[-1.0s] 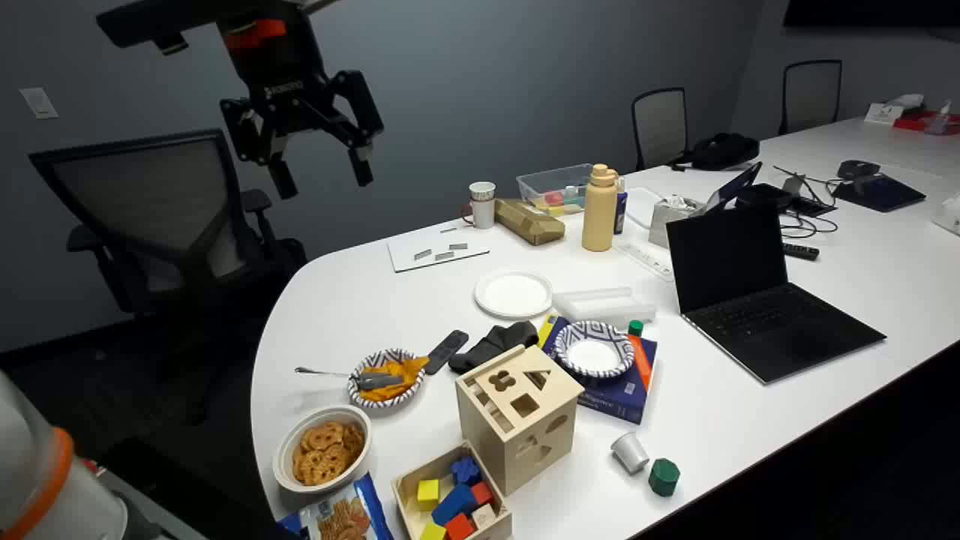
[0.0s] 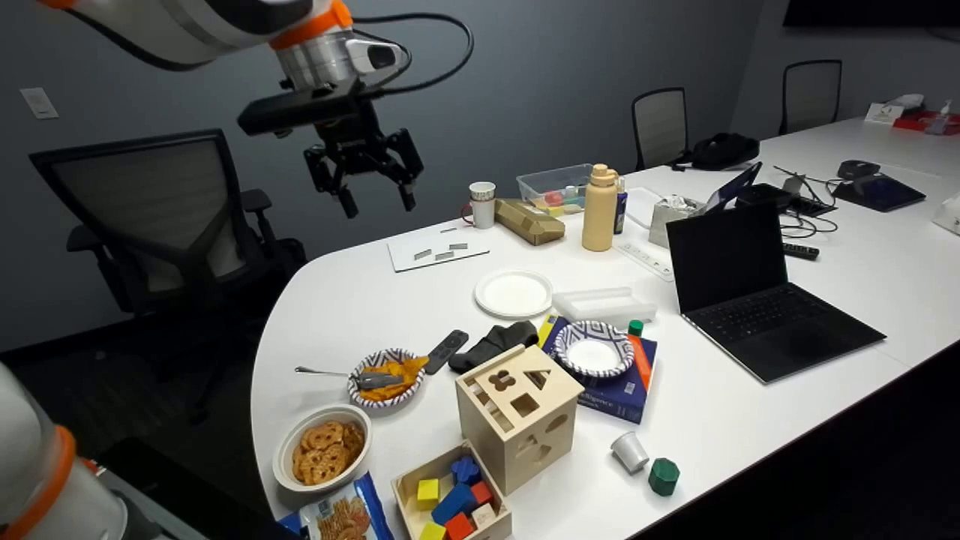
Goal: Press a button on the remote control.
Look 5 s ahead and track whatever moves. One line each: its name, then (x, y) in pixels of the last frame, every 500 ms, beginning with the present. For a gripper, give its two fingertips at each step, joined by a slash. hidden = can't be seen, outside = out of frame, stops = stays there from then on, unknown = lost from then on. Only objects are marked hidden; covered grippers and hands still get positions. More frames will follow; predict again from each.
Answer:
gripper: (412, 210)/(359, 218) (436, 267)/(394, 268) (451, 311)/(418, 307) (450, 322)/(440, 320) (442, 330)/(442, 330) (442, 337)/(442, 337) (445, 342)/(444, 342) (446, 345)/(446, 345) (446, 346)/(446, 346) (446, 345)/(446, 345) (447, 326)/(447, 326)

